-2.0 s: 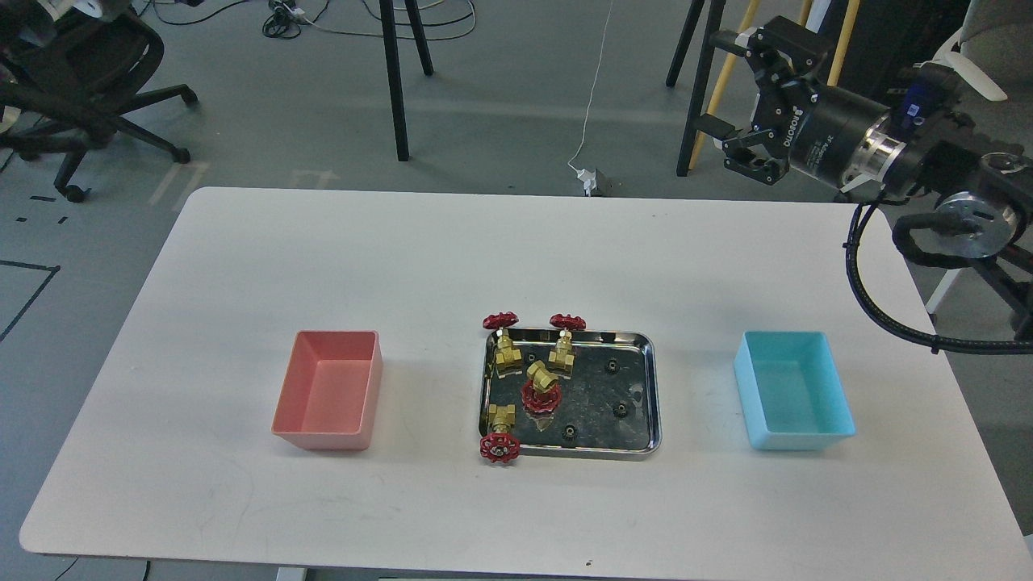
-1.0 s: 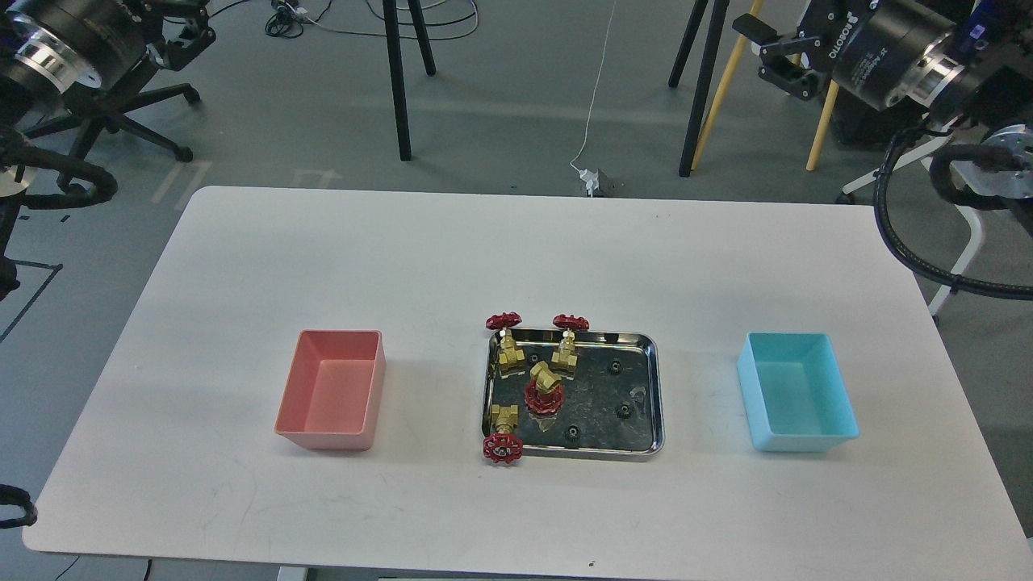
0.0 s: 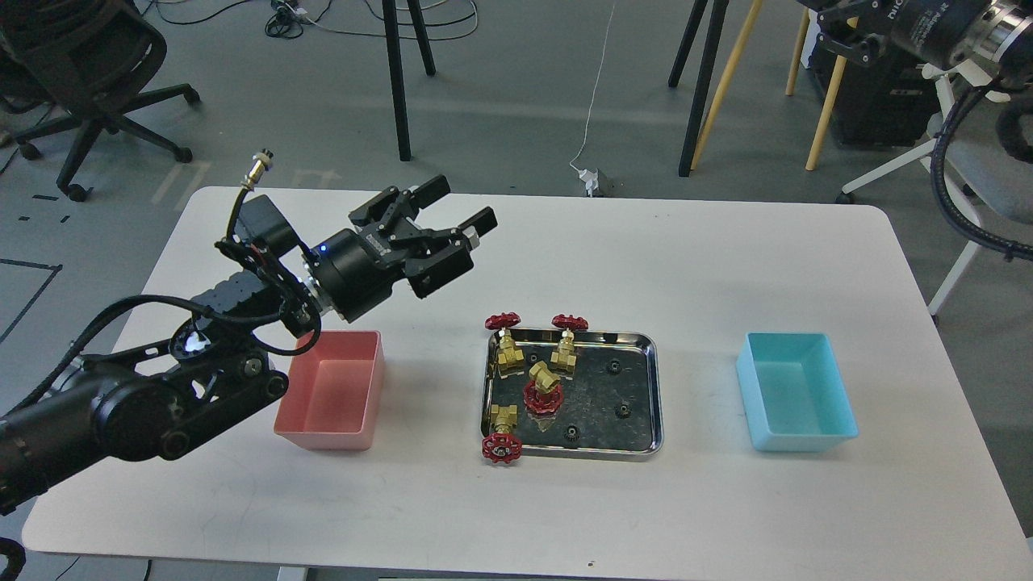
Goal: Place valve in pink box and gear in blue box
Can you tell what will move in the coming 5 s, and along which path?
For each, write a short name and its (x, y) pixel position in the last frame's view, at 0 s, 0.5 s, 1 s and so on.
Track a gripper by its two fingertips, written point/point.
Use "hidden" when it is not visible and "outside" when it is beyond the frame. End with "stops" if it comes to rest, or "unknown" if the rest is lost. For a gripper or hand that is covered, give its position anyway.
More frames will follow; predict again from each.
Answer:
brass valve with red handwheel: (542, 392) (542, 392) (544, 389) (537, 381) (536, 381) (535, 377) (543, 378) (580, 353) (415, 311) (309, 359) (333, 382)
robot's left gripper: (482, 207)/(438, 181) (543, 343)/(503, 300) (563, 390)/(526, 344) (533, 388)/(500, 350) (538, 379)/(507, 342) (538, 375)/(517, 350) (544, 371)/(534, 360) (584, 348)/(575, 338) (377, 290)/(368, 279) (313, 352)/(300, 339) (325, 366)/(285, 332)
robot's right gripper: outside outside outside/(797, 8) outside/(796, 10) outside/(792, 15) outside/(792, 16) outside/(790, 23) outside/(793, 24) outside/(772, 16) outside/(760, 13) outside/(753, 15)

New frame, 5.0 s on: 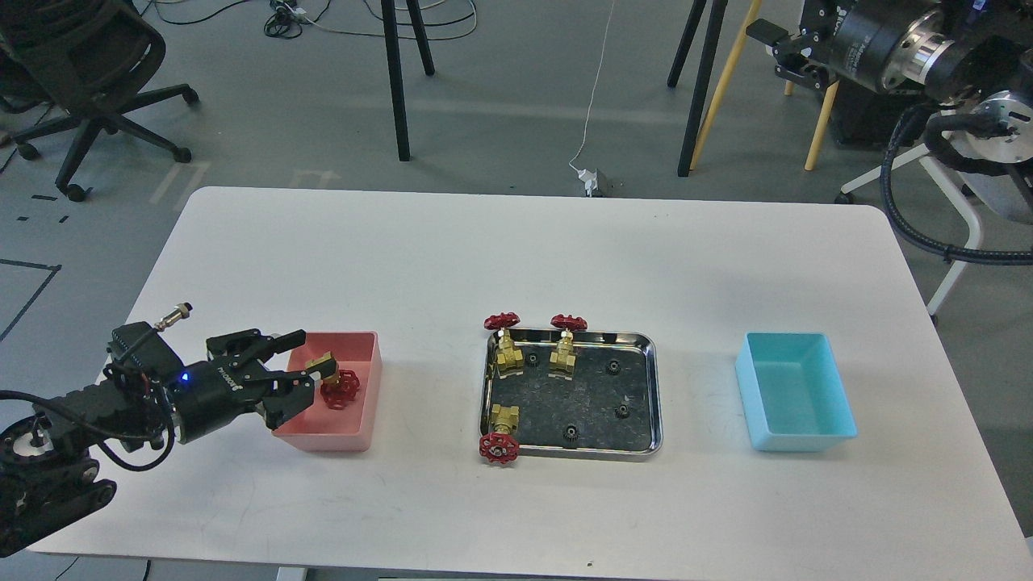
small black gear: (623, 410) (623, 410) (623, 410) hidden hidden hidden (602, 445) (596, 441) (594, 439) hidden hidden
robot's left gripper: (325, 367)/(286, 333) (211, 98)/(172, 120) outside outside outside outside outside outside stops
robot's right gripper: outside/(754, 14) (629, 60)/(661, 109) (575, 356)/(624, 335) (593, 422)/(632, 383) (590, 427)/(624, 388) (599, 425)/(625, 390) (603, 419)/(619, 397) (595, 417)/(606, 401) (595, 413)/(601, 403) (595, 421)/(608, 400) (592, 429)/(606, 405)

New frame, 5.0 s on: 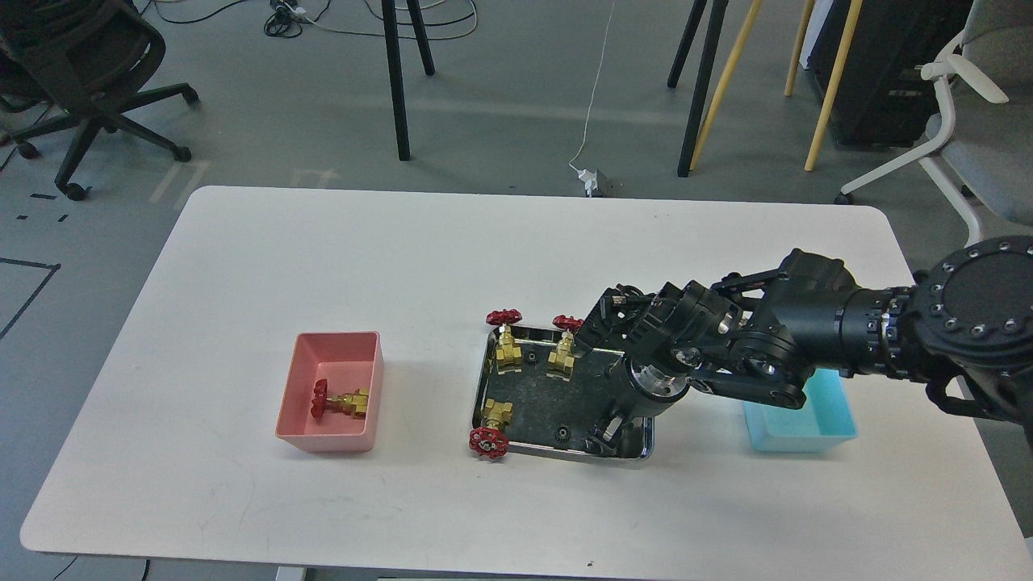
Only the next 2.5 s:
small black gear: hidden hidden (604, 431) (669, 310) (818, 381) (806, 392)
robot's right gripper: (591, 430)/(606, 406) (602, 434)/(612, 416) (595, 414)/(598, 410) (690, 296)/(694, 293) (815, 379)/(827, 377) (758, 343)/(808, 341)

